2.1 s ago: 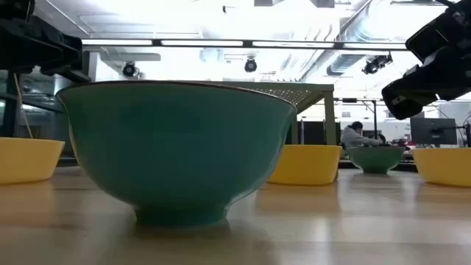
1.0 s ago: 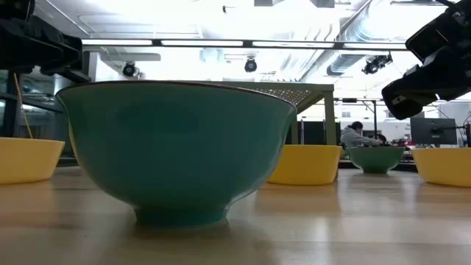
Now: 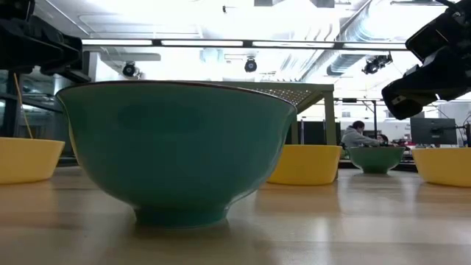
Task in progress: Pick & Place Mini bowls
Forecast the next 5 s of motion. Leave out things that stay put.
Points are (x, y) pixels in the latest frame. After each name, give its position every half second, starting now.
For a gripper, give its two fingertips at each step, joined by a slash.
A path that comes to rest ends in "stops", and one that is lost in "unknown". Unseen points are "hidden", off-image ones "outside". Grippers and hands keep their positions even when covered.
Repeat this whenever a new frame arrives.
robot's right gripper: (392, 89)/(392, 89) (392, 89)/(392, 89) (392, 89)/(392, 89) (374, 95)/(374, 95) (365, 92)/(365, 92) (346, 67)/(346, 67) (355, 92)/(355, 92) (367, 108)/(367, 108) (376, 125)/(390, 126) (388, 141)/(405, 140) (388, 156)/(405, 155)

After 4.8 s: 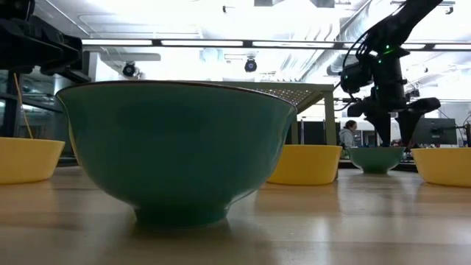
green ceramic bowl: (376, 160) (375, 160) (374, 160) (369, 159) (364, 143) (347, 110) (325, 78) (304, 67) (286, 66) (281, 70) (278, 76)
robot's right gripper: (389, 148)/(405, 147) (394, 162)/(411, 161) (399, 164)/(406, 164) (390, 160)/(392, 160) (379, 146)/(380, 146) (362, 109)/(362, 109) (337, 83)/(338, 83) (316, 72)/(316, 73) (297, 80)/(297, 81) (298, 85)/(299, 86) (294, 89)/(295, 90)

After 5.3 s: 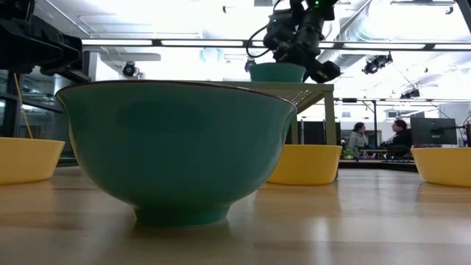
robot's right gripper: (292, 89)/(293, 90) (290, 88)/(294, 90) (284, 85)/(293, 91) (292, 73)/(302, 81) (328, 70)/(338, 75) (363, 74)/(372, 79) (427, 99)/(435, 102) outside (468, 130)/outside (438, 151)/(456, 153) (443, 162)/(459, 164)

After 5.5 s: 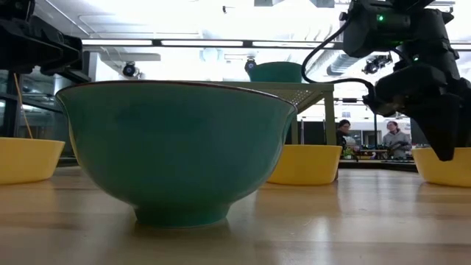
yellow plastic bowl: (453, 166) (452, 166) (451, 165) (446, 144) (429, 92) (413, 40) (378, 20) (339, 7) (306, 2) (278, 1) (250, 0)
robot's left gripper: (75, 61)/(59, 60) (75, 61)/(59, 60) (75, 61)/(59, 60) (75, 61)/(59, 60) (75, 61)/(59, 60) (75, 61)/(59, 60) (76, 61)/(60, 60) (96, 51)/(86, 49) (99, 44)/(90, 42) (96, 45)/(86, 43) (104, 5)/outside
robot's right gripper: (448, 164)/(458, 165) (449, 165)/(450, 165) (460, 164)/(460, 164) outside (458, 74)/(458, 74) (414, 9)/(414, 9) outside outside outside outside outside

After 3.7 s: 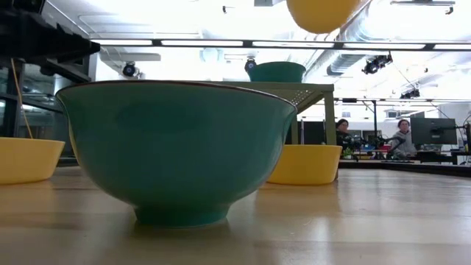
yellow plastic bowl: (323, 2) (295, 1) (267, 1) (249, 0) (278, 12) (314, 9) (333, 4) (348, 0) (338, 0) (329, 0) (325, 0)
robot's left gripper: (98, 45)/(89, 43) (98, 47)/(89, 45) (98, 43)/(88, 41) outside outside outside outside outside outside outside outside/(267, 3)

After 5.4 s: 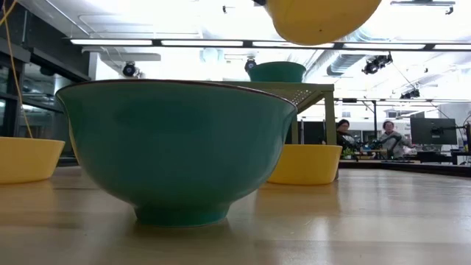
yellow plastic bowl: (322, 0) (309, 0) (268, 16) (238, 36) (208, 56) (194, 70) (196, 72) (201, 74) (205, 78) stops
robot's left gripper: (268, 2)/(267, 3) (269, 5)/(269, 5) (230, 29)/(230, 29) (184, 28)/(184, 28) (190, 54)/(190, 54) (179, 70)/(179, 70) (179, 71)/(179, 71) (185, 81)/(184, 81) (192, 74)/(188, 74) (192, 74)/(183, 73) (204, 55)/(196, 53)

